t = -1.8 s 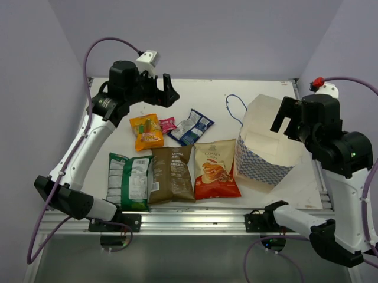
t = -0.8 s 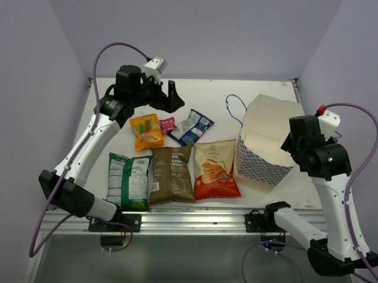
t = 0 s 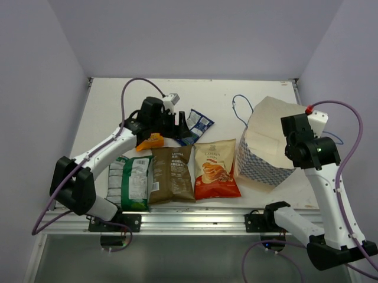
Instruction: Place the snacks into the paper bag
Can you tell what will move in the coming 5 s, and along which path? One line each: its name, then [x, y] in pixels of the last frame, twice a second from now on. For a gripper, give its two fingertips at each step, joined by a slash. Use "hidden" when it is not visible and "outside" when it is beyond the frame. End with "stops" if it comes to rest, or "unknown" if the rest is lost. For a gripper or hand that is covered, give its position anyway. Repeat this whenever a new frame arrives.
blue checkered paper bag: [271, 143] [271, 143] [271, 143] [276, 139] [281, 136] [282, 137] [282, 138] [282, 139] [282, 139] [281, 138] [278, 137]
red and cream cassava chips bag: [216, 170] [216, 170] [215, 169] [236, 129] [260, 101] [284, 111] [291, 110] [298, 109] [289, 128] [283, 133] [279, 133]
robot's left gripper: [178, 133]/[192, 135] [198, 155]/[212, 158] [195, 163]/[210, 165] [204, 165]/[204, 165] [242, 74]/[242, 74] [273, 114]/[273, 114] [287, 87]/[288, 87] [290, 108]/[290, 108] [271, 114]/[289, 125] [247, 104]/[269, 114] [162, 133]/[184, 134]
robot's right gripper: [301, 153]/[301, 153] [300, 153]/[301, 154] [301, 154]/[301, 154] [301, 154]/[301, 154] [301, 154]/[301, 154] [301, 155]/[301, 155] [300, 156]/[301, 156] [298, 157]/[298, 157] [295, 158]/[296, 158] [289, 156]/[290, 156] [276, 152]/[277, 152]

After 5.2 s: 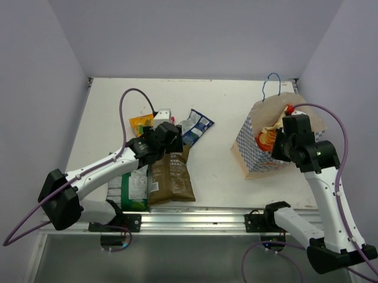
red and cream cassava chips bag: [278, 133] [278, 134] [279, 135] [279, 136] hidden [281, 140] hidden [282, 137] stops
brown snack bag: [171, 175] [171, 175] [172, 168] [245, 100] [285, 123] [296, 120] [289, 129] [281, 138] [278, 142] stops
green and white snack bag: [128, 182] [128, 182] [128, 182] [128, 182] [128, 182] [128, 182] [128, 182] [128, 182] [128, 182] [128, 182] [140, 175]
robot's left gripper: [157, 143]/[179, 142] [154, 162]/[175, 162] [175, 155]/[176, 155] [254, 71]/[255, 71] [291, 114]/[292, 115] [299, 105]/[300, 106] [290, 123]/[291, 123] [272, 107]/[287, 122] [162, 101]/[184, 101] [137, 160]/[158, 158] [146, 168]/[146, 168]
robot's right gripper: [275, 153]/[275, 153] [279, 154]/[279, 154] [281, 157]/[281, 157] [282, 159]/[282, 159] [284, 163]/[284, 163] [284, 163]/[284, 163] [280, 163]/[281, 163] [278, 161]/[278, 161] [278, 161]/[278, 161] [277, 163]/[277, 163] [276, 163]/[276, 163]

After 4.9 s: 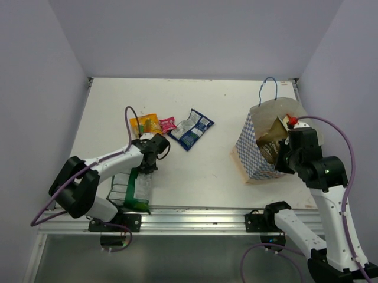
green and white snack bag: [131, 183] [197, 115] [249, 112] [270, 115] [269, 120] stops
orange snack pouch: [147, 132] [147, 132] [147, 132] [147, 132] [147, 132] [147, 132] [144, 132] [164, 112] [277, 91] [279, 140] [278, 147]
robot's left gripper: [145, 171]/[145, 171] [199, 110]/[199, 110] [281, 79]/[281, 79] [278, 116]/[278, 117] [245, 101]/[264, 117] [144, 109]/[164, 108] [140, 129]/[151, 128] [163, 110]/[164, 110] [279, 72]/[279, 72] [287, 135]/[287, 135] [285, 131]/[300, 143]

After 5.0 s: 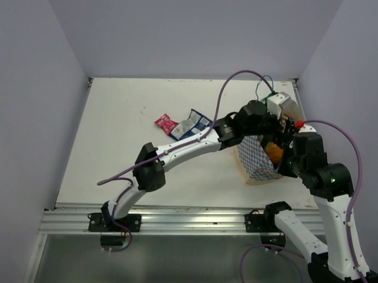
blue and white snack packet: [191, 129] [191, 129] [191, 129] [193, 130] [197, 133] [202, 119] [198, 123] [197, 124] [198, 124] [200, 122] [234, 90]
small pink candy packet: [167, 124] [167, 124] [168, 125] hidden hidden [179, 119] [179, 118] [180, 118] hidden hidden [180, 120]
robot's left gripper: [284, 128]/[299, 140] [167, 64]/[190, 61] [170, 117]/[188, 122] [180, 122]/[197, 129] [190, 128]/[190, 128] [194, 115]/[194, 115] [201, 110]/[201, 110] [214, 98]/[215, 98] [186, 123]/[203, 128] [188, 130]/[198, 133] [208, 118]/[208, 118]

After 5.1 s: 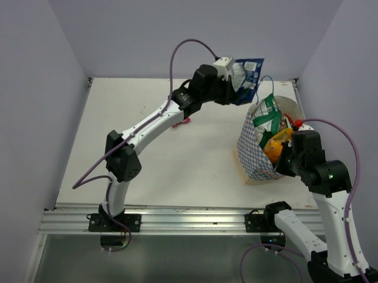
blue and white snack packet: [243, 81] [293, 113] [290, 128] [284, 134] [283, 135] stops
small pink candy packet: [180, 120] [177, 118] [177, 118] [177, 118] hidden [177, 118] [179, 118] [182, 115] [204, 103] [277, 104] [289, 124]
robot's left gripper: [238, 97]/[238, 97] [278, 137]/[279, 137] [276, 144]/[277, 144] [267, 144]/[268, 144] [213, 76]/[236, 81] [164, 119]/[182, 121] [165, 124]/[183, 127] [176, 124]/[176, 124] [208, 102]/[208, 102] [277, 122]/[277, 122] [281, 135]/[291, 139]

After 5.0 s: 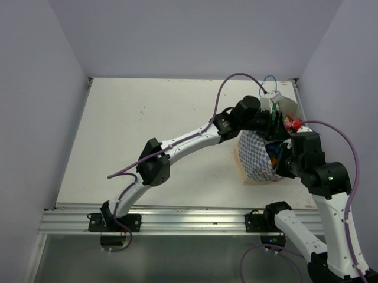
blue checkered paper bag: [269, 141] [269, 141] [269, 141] [269, 141] [269, 141] [269, 141] [269, 141] [261, 141] [246, 142] [245, 139] [245, 136]
red and cream cassava chips bag: [282, 137] hidden [282, 137] [282, 137] [282, 137] [282, 137] [282, 136] hidden [264, 140] [263, 136] [263, 131]
green and white snack bag: [268, 123] [268, 123] [268, 123] [268, 123] [268, 123] [269, 122] [268, 122] [259, 123] [245, 123] [239, 119] [234, 114]
orange snack pouch: [279, 153] [279, 153] [279, 153] [279, 153] [279, 153] [279, 153] [280, 153] [271, 154] [253, 155] [252, 147] [252, 139]
blue and white snack packet: [283, 137] [283, 137] [282, 137] [282, 137] [282, 137] [282, 137] [281, 136] [271, 139] [255, 140] [252, 133] [250, 126]
small pink candy packet: [290, 125] [282, 125] [274, 129] [271, 129] [270, 130] [266, 131] [258, 133] [247, 132] [231, 130] [226, 126] [223, 123]
robot's left gripper: [281, 135]/[291, 139] [266, 117]/[285, 126] [248, 126]/[268, 135] [244, 123]/[265, 131] [240, 127]/[261, 136] [246, 134]/[257, 138] [250, 136]/[250, 136] [237, 135]/[237, 135] [220, 132]/[220, 132] [217, 132]/[217, 132] [204, 115]/[204, 115]
robot's right gripper: [275, 167]/[275, 167] [275, 166]/[275, 166] [274, 165]/[275, 165] [274, 165]/[274, 165] [274, 165]/[274, 165] [274, 165]/[275, 166] [274, 139]/[294, 143] [278, 142]/[299, 145] [278, 149]/[297, 152] [281, 154]/[281, 154] [277, 128]/[278, 128]

